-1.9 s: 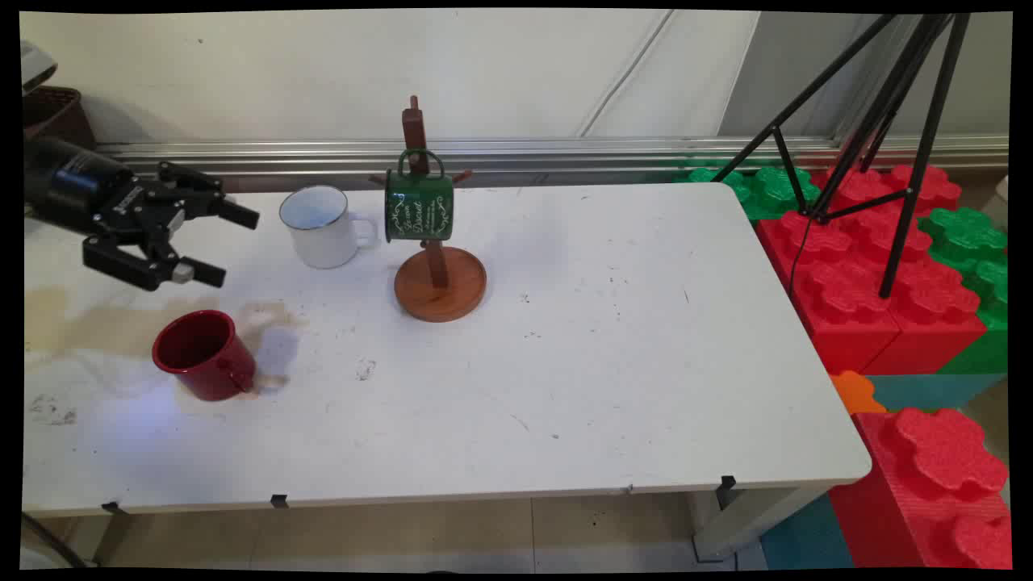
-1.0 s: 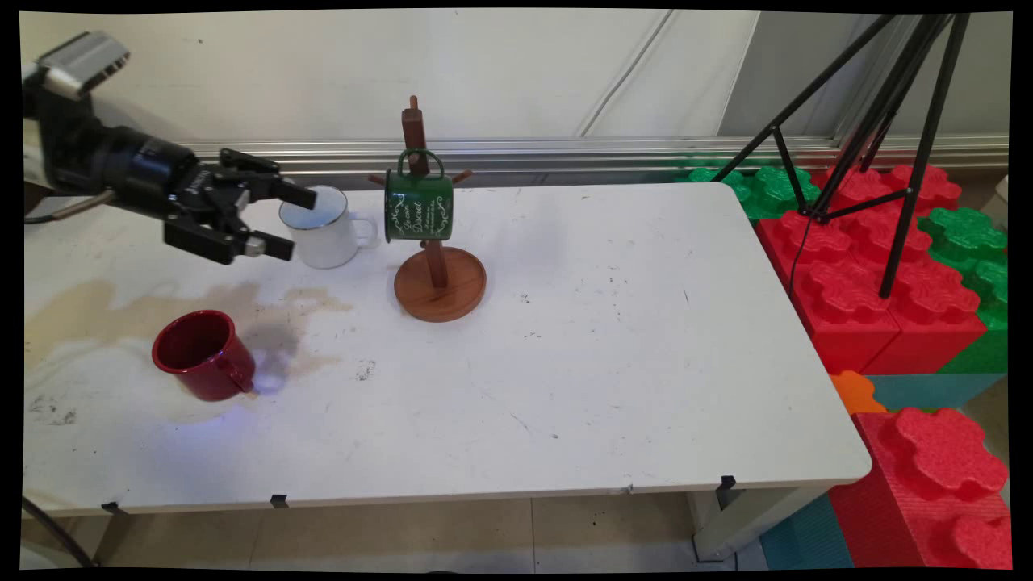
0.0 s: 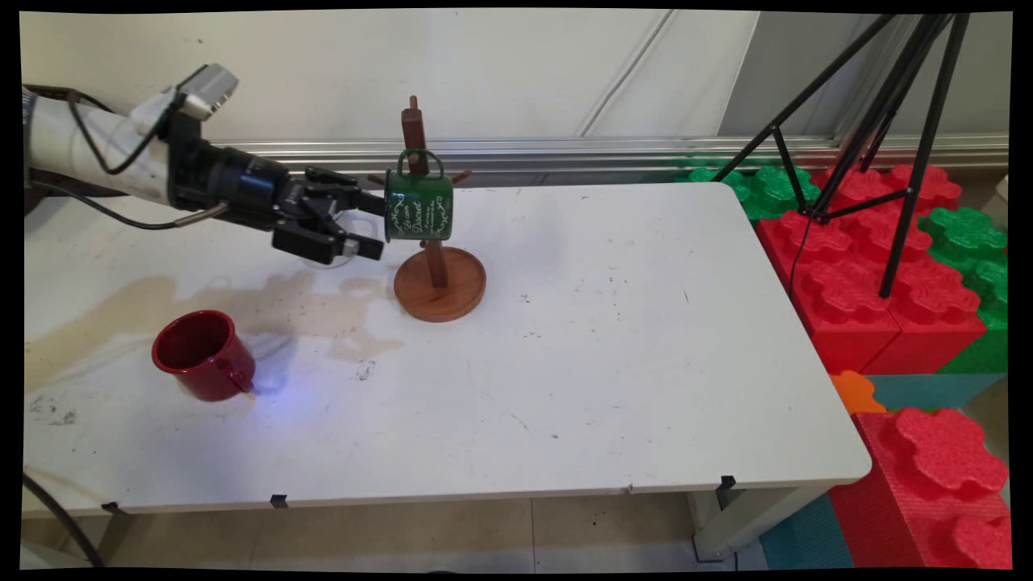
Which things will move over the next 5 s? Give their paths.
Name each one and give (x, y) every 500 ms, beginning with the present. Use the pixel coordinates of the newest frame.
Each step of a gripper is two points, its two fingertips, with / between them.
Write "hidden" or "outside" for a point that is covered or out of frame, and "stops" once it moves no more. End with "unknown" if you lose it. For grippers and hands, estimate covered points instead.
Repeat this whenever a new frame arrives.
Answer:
black two-finger gripper: (395, 210)/(381, 252) (410, 205)/(401, 244) (421, 202)/(416, 238) (425, 202)/(420, 237) (422, 202)/(417, 236) (418, 203)/(414, 236) (413, 207)/(410, 239) (412, 207)/(409, 239) (414, 208)/(412, 236) (418, 219)/(419, 231) (418, 224)/(420, 229)

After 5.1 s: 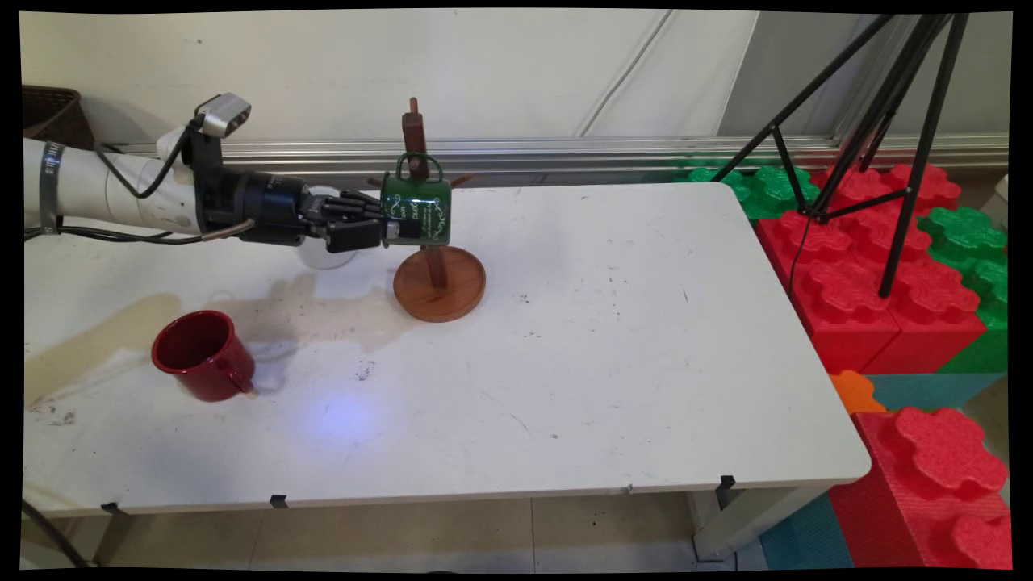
green mug with white lettering: (416, 210) (413, 207) (404, 205) (388, 211) (366, 219) (336, 223) (310, 226) (286, 227) (270, 233) (258, 241) (250, 250)
black two-finger gripper: (418, 224)/(420, 229) (415, 223)/(417, 228) (408, 223)/(409, 229) (390, 232)/(389, 239) (365, 241)/(363, 249) (333, 246)/(330, 255) (307, 250)/(303, 259) (282, 253)/(278, 261) (267, 258)/(262, 265) (255, 265)/(250, 271) (246, 273)/(241, 279)

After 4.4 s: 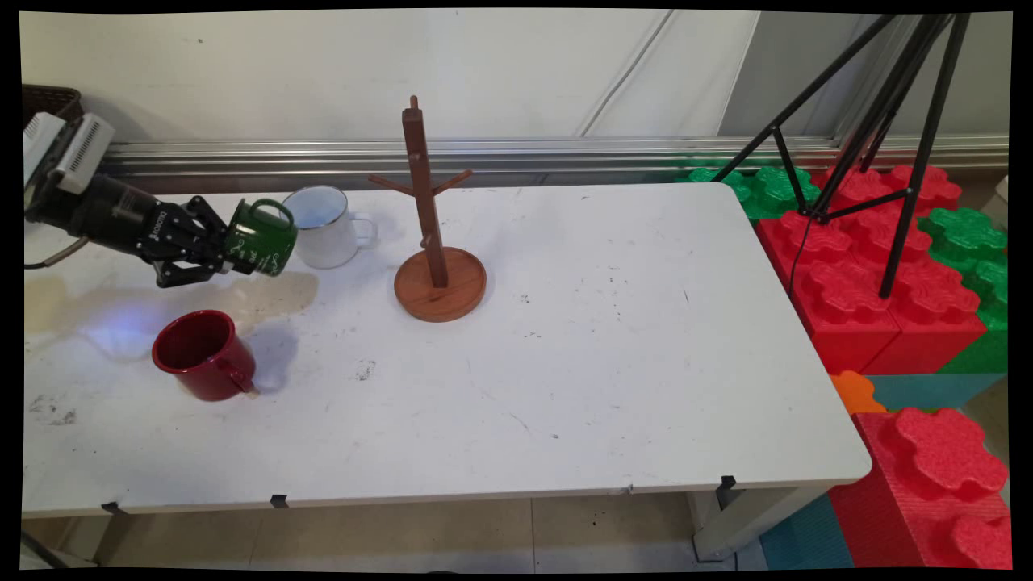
green mug with white lettering: (260, 239) (252, 248) (244, 258) (242, 263) (245, 267) (247, 270) (243, 265) (241, 264) (242, 267) (241, 277) (240, 284)
black two-finger gripper: (257, 263)/(252, 270) (248, 271)/(243, 278) (239, 279)/(234, 286) (237, 284)/(232, 291) (239, 288)/(234, 294) (240, 290)/(236, 297) (236, 286)/(231, 293) (233, 285)/(228, 291) (234, 288)/(229, 295) (232, 278)/(216, 309) (231, 270)/(205, 321)

